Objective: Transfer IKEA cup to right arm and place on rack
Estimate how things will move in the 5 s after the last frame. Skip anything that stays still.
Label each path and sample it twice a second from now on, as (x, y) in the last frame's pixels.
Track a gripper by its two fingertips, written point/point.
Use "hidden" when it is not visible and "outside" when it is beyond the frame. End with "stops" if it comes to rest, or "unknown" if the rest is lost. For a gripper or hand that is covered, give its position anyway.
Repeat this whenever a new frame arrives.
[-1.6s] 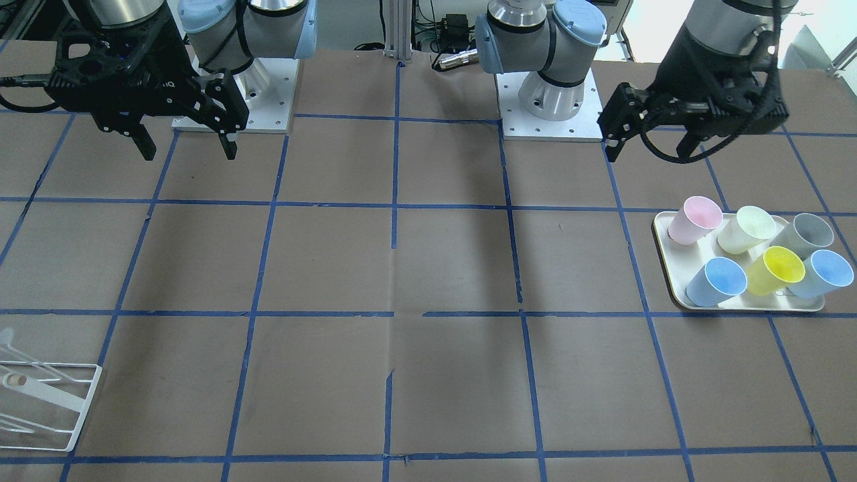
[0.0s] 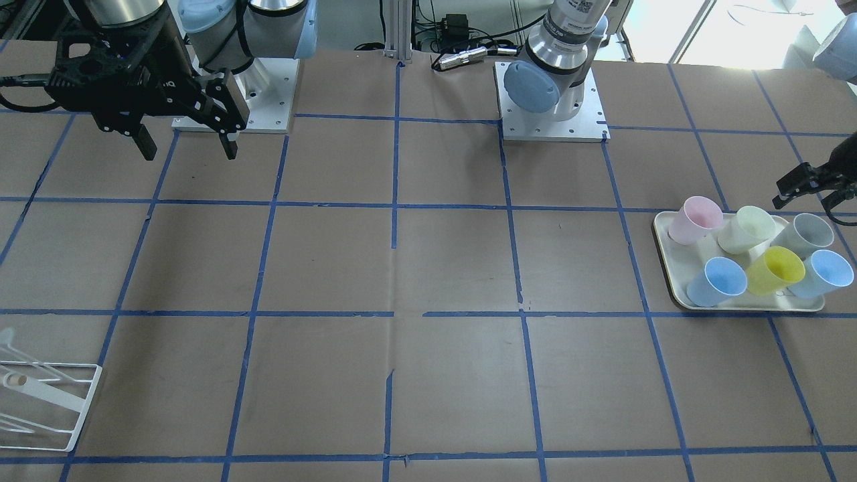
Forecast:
white plastic cup: (746, 230) (746, 230) (746, 230) (746, 230) (746, 230) (746, 230) (746, 230) (745, 229) (748, 223) (752, 209) (728, 190)
robot's left gripper: (822, 206)/(777, 205) (810, 217)/(770, 213) (802, 220)/(766, 217) (788, 219)/(756, 216) (782, 221)/(753, 218) (776, 223)/(752, 220) (773, 225)/(752, 223) (767, 227)/(758, 226) (771, 224)/(770, 224) (781, 208)/(779, 208) (803, 177)/(802, 177)

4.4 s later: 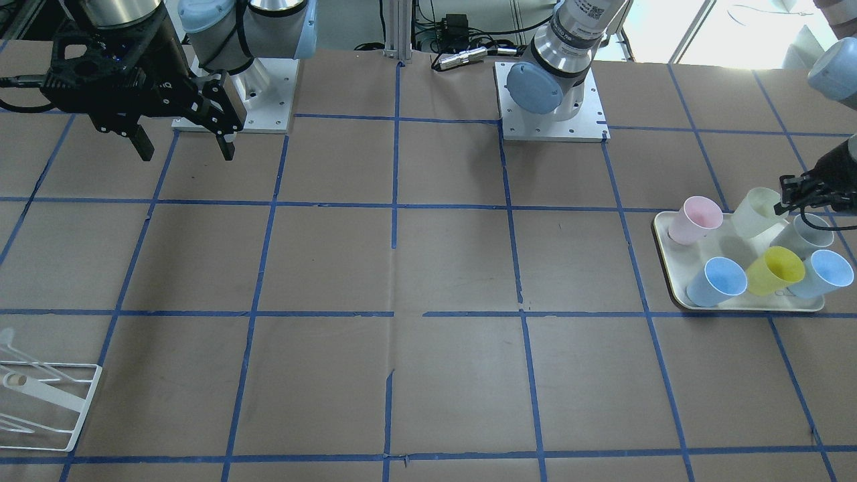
white plastic cup: (757, 213) (732, 193) (708, 174) (605, 175) (473, 184) (381, 177) (337, 152) (292, 127) (260, 108) (252, 103) (245, 98)
robot's left gripper: (778, 212)/(777, 212) (805, 183)/(804, 183) (751, 169)/(751, 169) (626, 195)/(626, 194) (493, 211)/(493, 209) (360, 188)/(360, 187) (324, 174)/(324, 172) (292, 144)/(292, 142) (270, 128)/(270, 126) (262, 120)/(262, 119) (260, 119)/(260, 117)
robot's right gripper: (228, 157)/(154, 157) (228, 157)/(154, 157) (228, 157)/(154, 157) (224, 151)/(151, 152) (205, 123)/(144, 126) (187, 104)/(151, 111) (139, 94)/(134, 104) (139, 96)/(149, 99) (156, 114)/(170, 96) (178, 123)/(189, 94) (213, 118)/(216, 90)

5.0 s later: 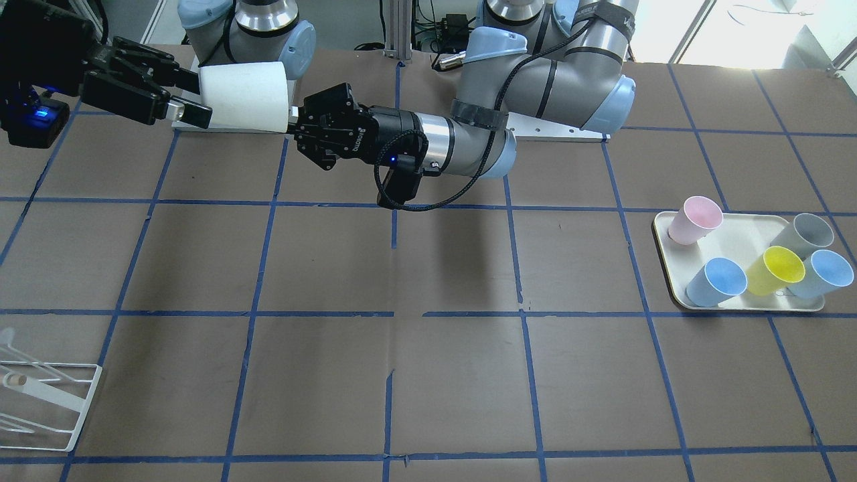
white plastic cup: (245, 98) (245, 98) (246, 98) (244, 100) (230, 111) (214, 125) (188, 148) (163, 170) (118, 195) (73, 224) (35, 265)
robot's left gripper: (260, 119)/(260, 117) (259, 120)/(260, 118) (259, 119)/(260, 117) (258, 119)/(260, 103) (265, 129)/(273, 80) (284, 138)/(295, 86) (357, 165)/(363, 118) (449, 192)/(440, 156) (528, 205)/(497, 182) (608, 198)/(558, 186) (625, 182)/(562, 181)
robot's right gripper: (212, 118)/(214, 90) (232, 117)/(229, 91) (237, 119)/(234, 97) (240, 118)/(237, 100) (236, 120)/(233, 102) (201, 148)/(200, 129) (152, 184)/(137, 165) (164, 187)/(130, 170) (140, 199)/(95, 184) (82, 234)/(30, 222) (34, 270)/outside

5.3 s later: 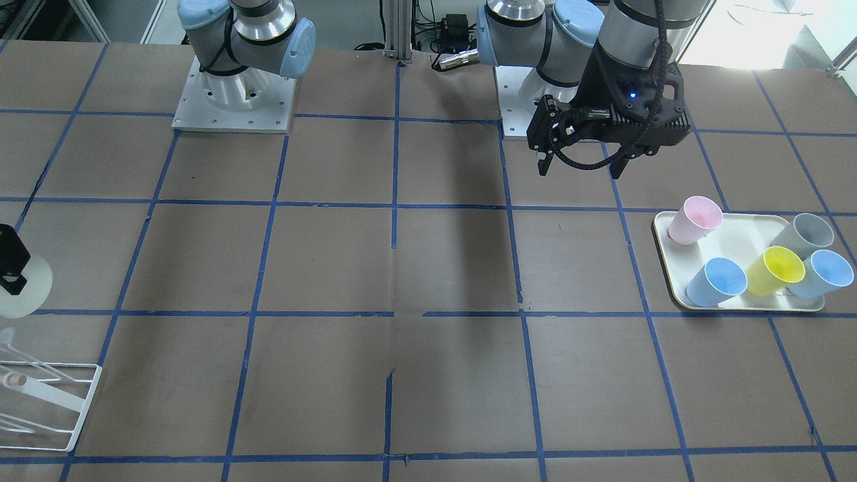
white plastic cup: (16, 285) (11, 305) (5, 324) (10, 334) (19, 339) (27, 344) stops
robot's right gripper: (19, 287)/outside outside outside (3, 344)/outside (10, 351)/outside (14, 336)/outside (20, 257)/outside (47, 158)/outside (105, 143)/(35, 137) (214, 139)/(144, 132) (239, 147)/(167, 142)

